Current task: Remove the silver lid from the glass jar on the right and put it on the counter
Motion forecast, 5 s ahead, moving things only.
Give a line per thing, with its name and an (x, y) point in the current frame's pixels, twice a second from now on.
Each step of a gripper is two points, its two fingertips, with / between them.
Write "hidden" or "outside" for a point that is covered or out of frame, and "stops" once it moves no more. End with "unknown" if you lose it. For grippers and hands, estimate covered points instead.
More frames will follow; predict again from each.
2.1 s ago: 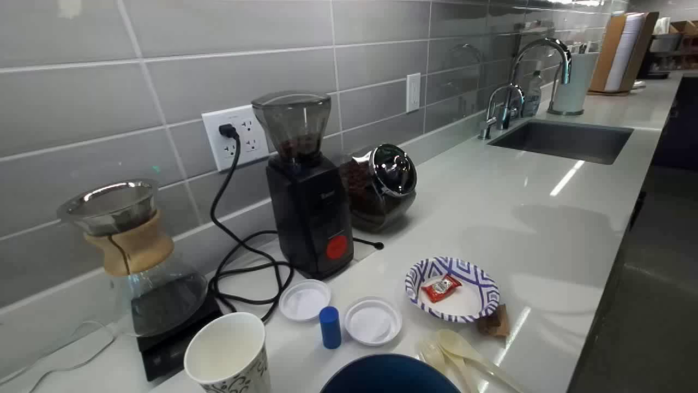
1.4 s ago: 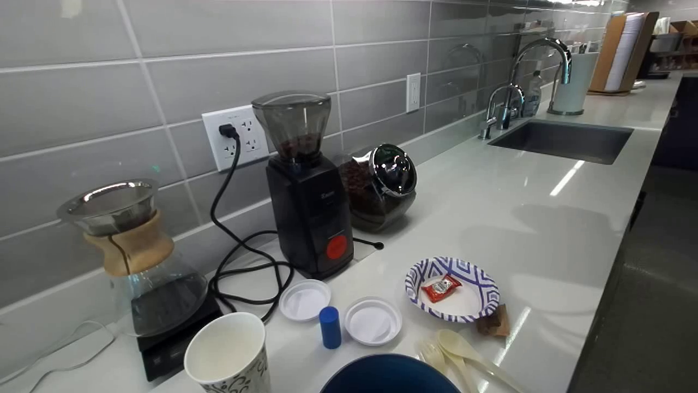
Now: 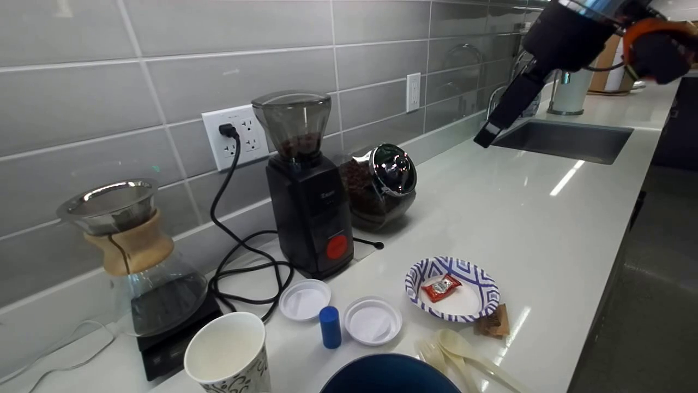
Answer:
gripper: (497, 122)/(482, 143) (461, 135)/(446, 154) (452, 137)/(437, 155) (453, 136)/(436, 154) (436, 151)/(413, 165) (421, 147)/(397, 158) (416, 149)/(392, 159) (417, 154)/(394, 164) (415, 160)/(395, 169) (412, 165)/(396, 172) (406, 163)/(393, 169)

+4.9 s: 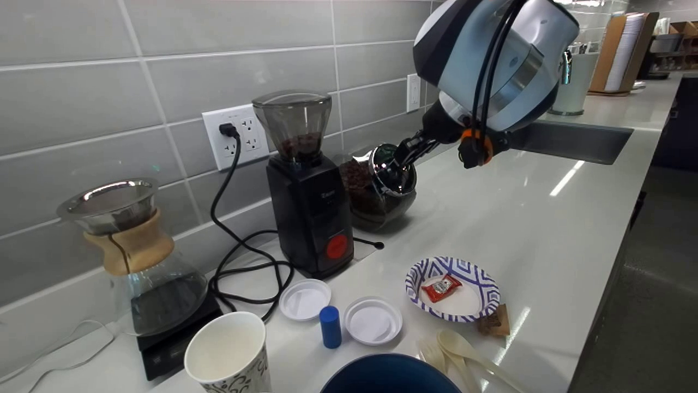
silver jar lid: (393, 169) (393, 169) (393, 169) (395, 166) (399, 160) (420, 156) (487, 160) (495, 181) (469, 189) (458, 184) (455, 191)
gripper: (406, 163)/(393, 169) (406, 167)/(394, 173) (406, 167)/(394, 173) (406, 164)/(395, 170) (410, 158)/(398, 163) (430, 154)/(417, 159) (499, 154)/(484, 160) (510, 173)/(494, 179) (480, 181)/(465, 186) (468, 177)/(453, 181) (464, 185)/(450, 189)

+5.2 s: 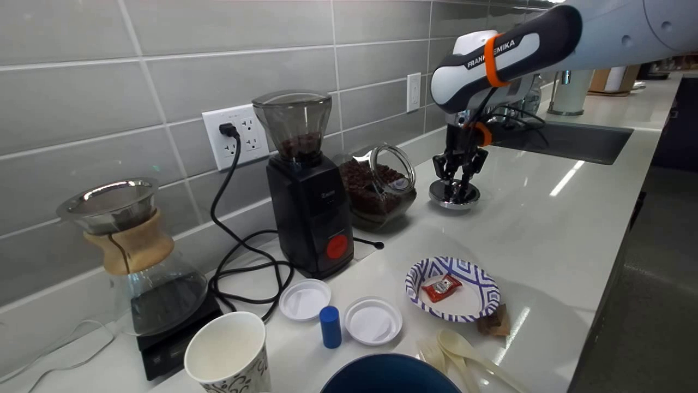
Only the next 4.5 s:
gripper: (465, 188)/(450, 191) (465, 191)/(450, 194) (463, 196)/(449, 199) (464, 196)/(450, 199) (465, 197)/(450, 200) (465, 199)/(451, 202) (470, 191)/(444, 196) (466, 159)/(440, 166) (479, 144)/(461, 151) (507, 130)/(492, 137)

